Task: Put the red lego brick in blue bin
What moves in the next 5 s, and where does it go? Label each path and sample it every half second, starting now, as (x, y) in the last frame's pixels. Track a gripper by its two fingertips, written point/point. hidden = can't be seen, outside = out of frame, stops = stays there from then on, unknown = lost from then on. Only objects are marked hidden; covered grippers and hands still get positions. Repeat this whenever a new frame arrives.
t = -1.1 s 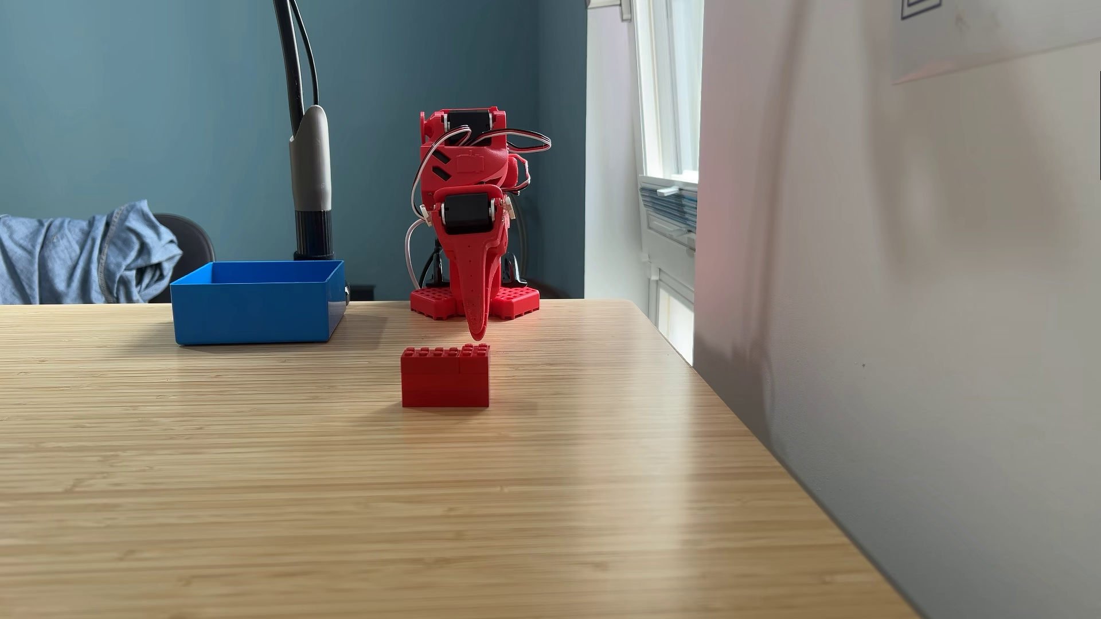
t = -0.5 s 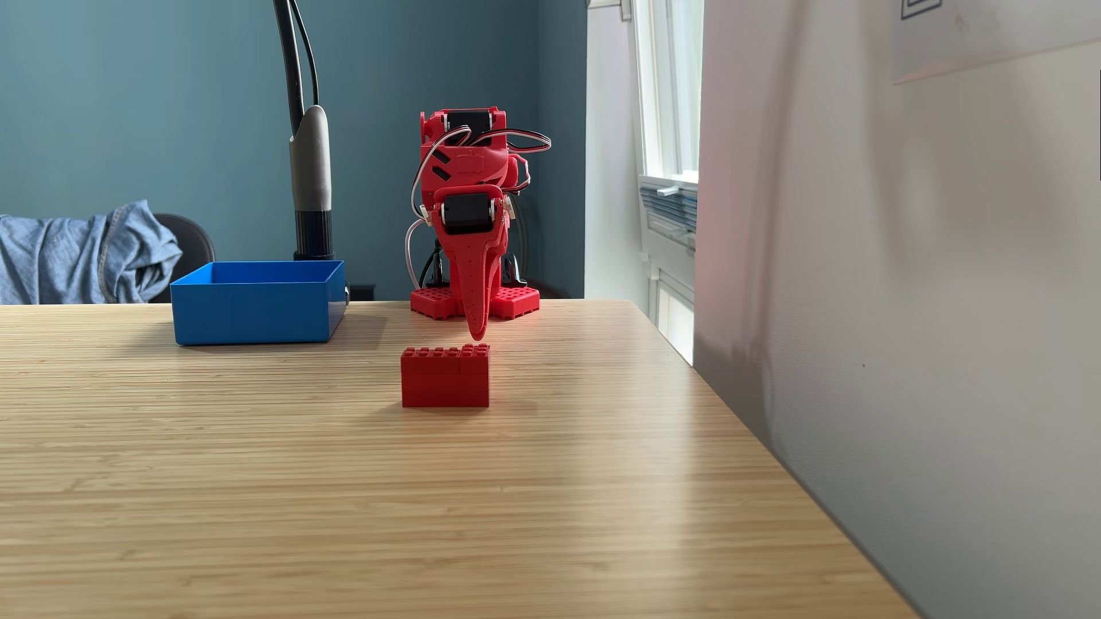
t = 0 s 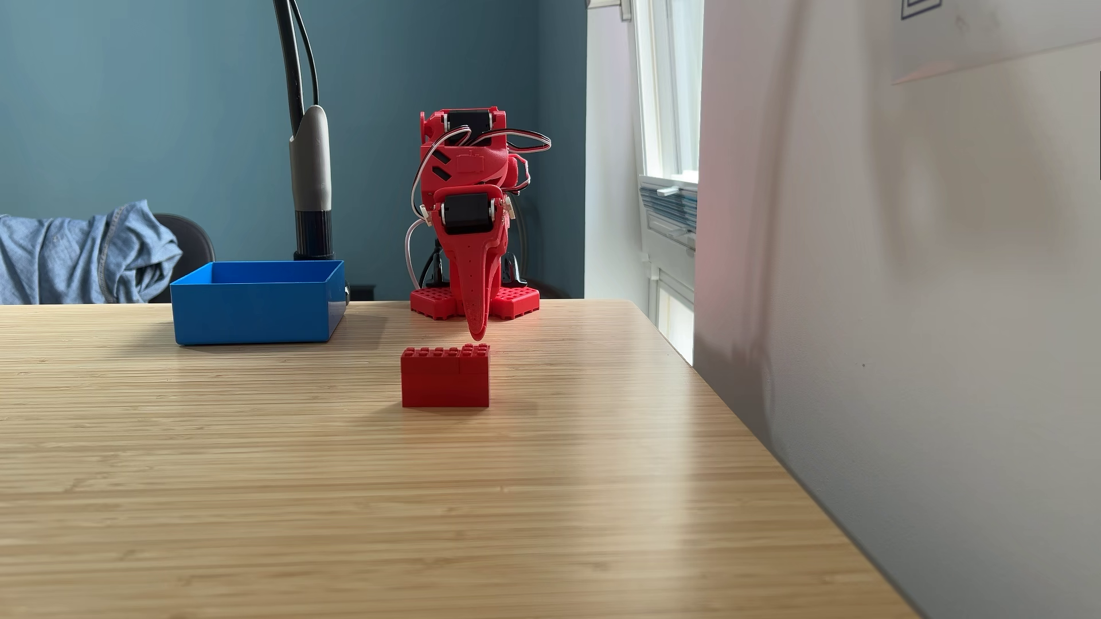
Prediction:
red lego brick: (446, 377) (446, 377) (446, 377) (446, 377) (446, 377) (446, 377) (446, 377) (446, 377) (446, 377) (423, 361) (396, 342)
gripper: (480, 346)/(480, 346) (480, 346)/(480, 346) (480, 346)/(480, 346) (481, 341)/(481, 341) (478, 284)/(471, 268) (471, 268)/(454, 248) (463, 306)/(445, 302) (462, 343)/(446, 350) (453, 384)/(440, 397) (453, 401)/(447, 407) (441, 381)/(435, 386)

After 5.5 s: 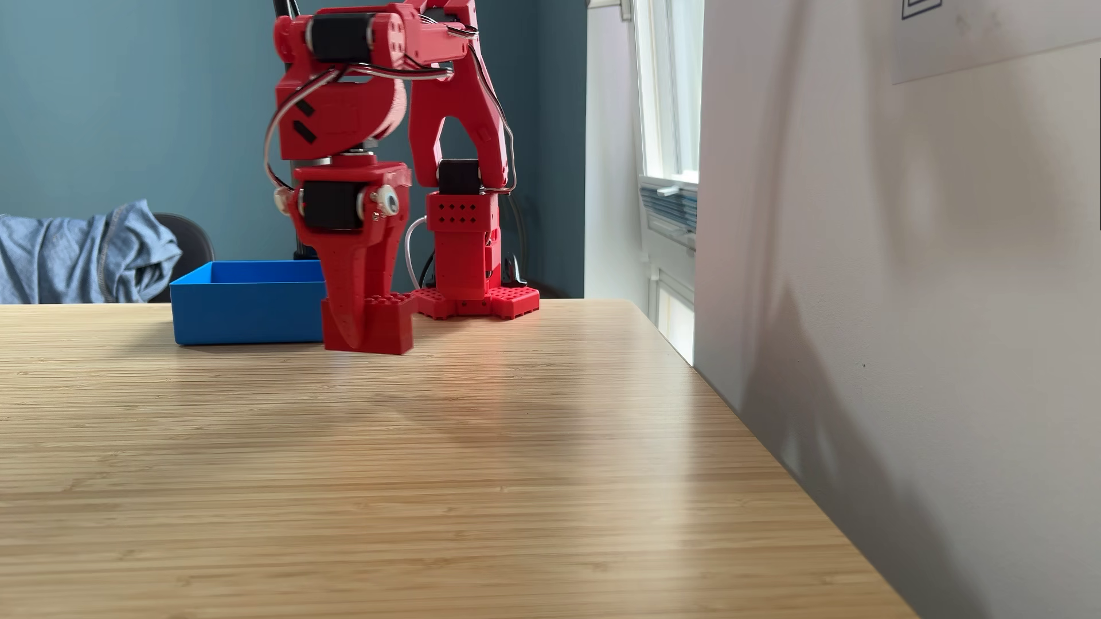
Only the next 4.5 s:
red lego brick: (368, 323) (298, 276) (250, 230) (238, 229) (243, 242) hidden hidden hidden hidden hidden
gripper: (378, 345)/(368, 350) (300, 291)/(288, 295) (251, 245)/(238, 247) (240, 244)/(227, 245) (252, 262)/(240, 264) (257, 286)/(245, 288) (258, 291)/(236, 296) (280, 267)/(280, 267) (298, 250)/(298, 250) (402, 255)/(402, 255)

